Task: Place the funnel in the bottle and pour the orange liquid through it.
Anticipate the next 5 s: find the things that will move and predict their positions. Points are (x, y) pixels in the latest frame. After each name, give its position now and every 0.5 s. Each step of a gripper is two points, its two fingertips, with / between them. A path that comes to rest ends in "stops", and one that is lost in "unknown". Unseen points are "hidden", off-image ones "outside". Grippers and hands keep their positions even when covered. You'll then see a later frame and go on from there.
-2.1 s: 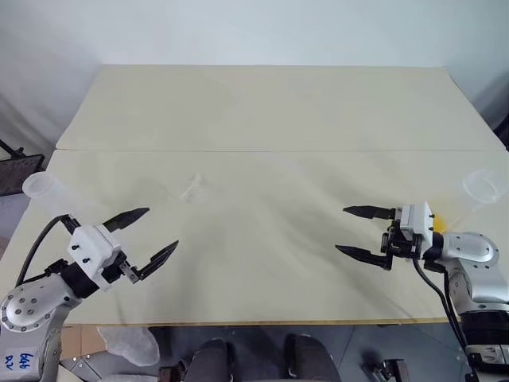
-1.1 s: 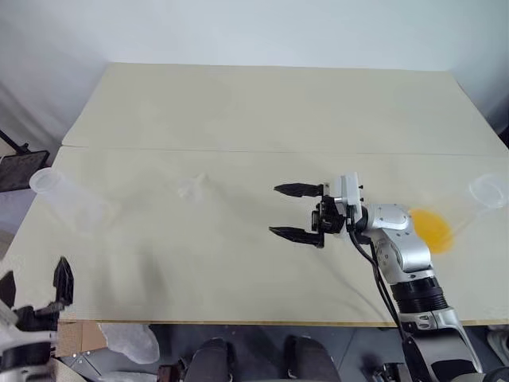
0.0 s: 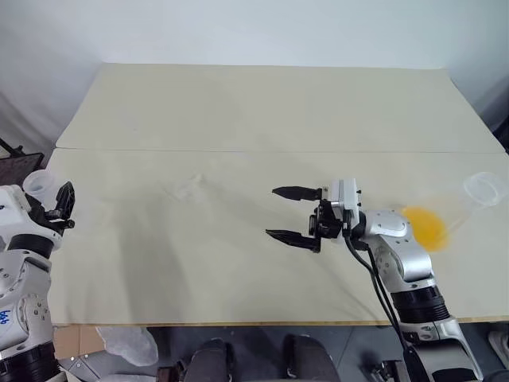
translucent plastic conical flask: (66, 203) (203, 149) (273, 187) stops
small clear funnel: (191, 189) (191, 189) (191, 189) (191, 189) (191, 189) (191, 189) (191, 189) (191, 189) (198, 170) (210, 135) (246, 108)
left gripper: (29, 189)/(69, 181) (199, 123)/(222, 138) (282, 161)/(293, 186) (257, 149)/(276, 182) (188, 140)/(215, 166) (101, 215)/(140, 229) (134, 222)/(170, 234) (187, 183)/(216, 194) (197, 165)/(218, 173) (207, 138)/(218, 143) (243, 116)/(247, 122)
right gripper: (271, 191)/(266, 231) (319, 187)/(305, 223) (349, 196)/(328, 230) (344, 191)/(322, 224) (327, 189)/(310, 224) (300, 190)/(291, 228) (295, 191)/(288, 230) (309, 192)/(297, 228) (327, 187)/(309, 220) (356, 178)/(331, 206) (387, 172)/(354, 192)

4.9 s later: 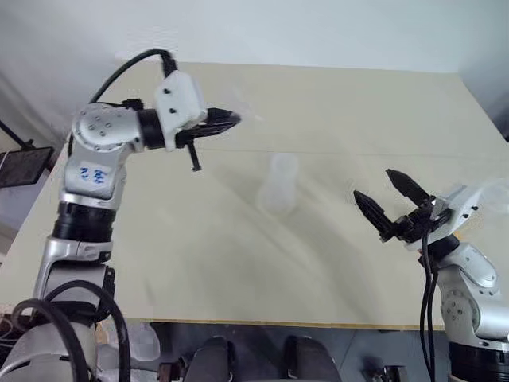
small clear funnel: (239, 104) (272, 125) (270, 133) (275, 150) (276, 155) stops
large clear plastic bottle: (449, 210) (449, 210) (449, 210) (449, 210) (449, 210) (449, 210) (449, 210) (449, 210) (449, 205) (448, 199) (435, 199)
left gripper: (237, 114)/(241, 119) (265, 125)/(269, 133) (260, 136)/(262, 143) (267, 141)/(266, 159) (255, 131)/(259, 175) (240, 155)/(248, 194) (225, 179)/(238, 213) (219, 193)/(235, 227) (220, 192)/(235, 225) stops
right gripper: (387, 169)/(354, 190) (389, 182)/(355, 198) (382, 182)/(349, 198) (380, 183)/(346, 198) (392, 184)/(356, 198) (445, 198)/(404, 203) (498, 212)/(452, 208) (500, 193)/(449, 187) (498, 180)/(445, 174) (499, 176)/(447, 169) (486, 176)/(433, 170)

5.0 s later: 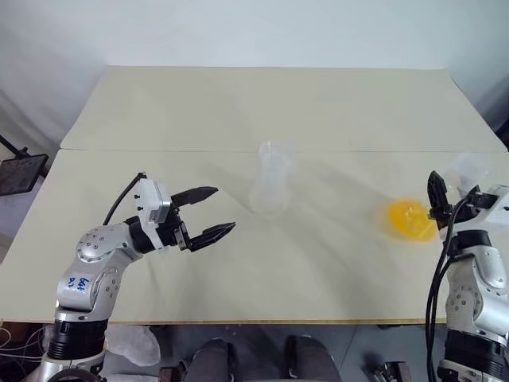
large clear plastic bottle: (435, 199) (433, 206) (434, 206) (433, 205) (418, 189) (399, 171) (364, 141) (356, 144) (340, 138) (352, 117) (338, 102)
left gripper: (219, 189)/(236, 224) (218, 188)/(235, 223) (218, 188)/(236, 223) (219, 188)/(236, 223) (216, 182)/(236, 216) (214, 175)/(236, 208) (212, 164)/(239, 194) (216, 167)/(245, 197) (227, 167)/(254, 197) (231, 169)/(258, 198) (234, 167)/(260, 196)
right gripper: (486, 176)/(433, 170) (479, 183)/(427, 175) (480, 169)/(438, 164) (469, 169)/(441, 165) (449, 154)/(421, 152) (428, 134)/(396, 135) (385, 99)/(351, 106) (374, 103)/(335, 119) (324, 100)/(303, 131) (317, 92)/(303, 131) (291, 95)/(287, 133)

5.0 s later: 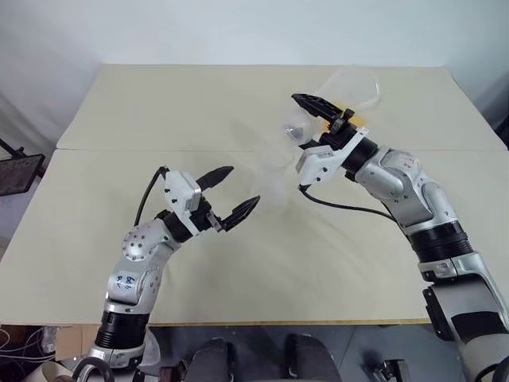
large clear plastic bottle: (338, 102) (340, 94) (336, 94) (333, 92) (332, 89) (329, 88) (327, 88) (325, 84) (328, 77) stops
right gripper: (291, 95)/(287, 133) (291, 93)/(289, 127) (285, 97)/(286, 131) (282, 98)/(284, 132) (279, 98)/(282, 132) (277, 99)/(281, 133) (274, 100)/(280, 134) (272, 97)/(278, 131) (273, 91)/(279, 126) (274, 91)/(281, 127) (273, 95)/(280, 129)

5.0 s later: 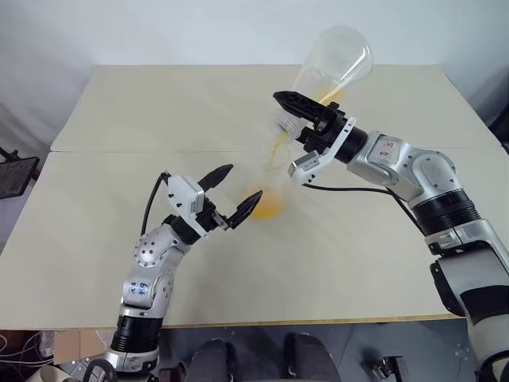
large clear plastic bottle: (328, 78) (328, 75) (330, 74) (332, 72) (331, 71) (341, 89) (384, 124) (405, 171) (403, 188) stops
left gripper: (233, 165)/(262, 190) (237, 162)/(266, 187) (238, 162)/(267, 187) (239, 161)/(268, 186) (238, 161)/(268, 186) (236, 161)/(265, 187) (234, 163)/(262, 190) (236, 164)/(264, 191) (237, 166)/(264, 192) (232, 168)/(259, 196) (220, 177)/(244, 206)
right gripper: (273, 95)/(280, 129) (272, 95)/(279, 129) (274, 94)/(281, 128) (275, 92)/(282, 127) (275, 90)/(282, 125) (305, 85)/(297, 117) (414, 73)/(366, 87) (443, 135)/(396, 134) (448, 152)/(396, 152) (459, 117)/(417, 132) (418, 99)/(387, 139)

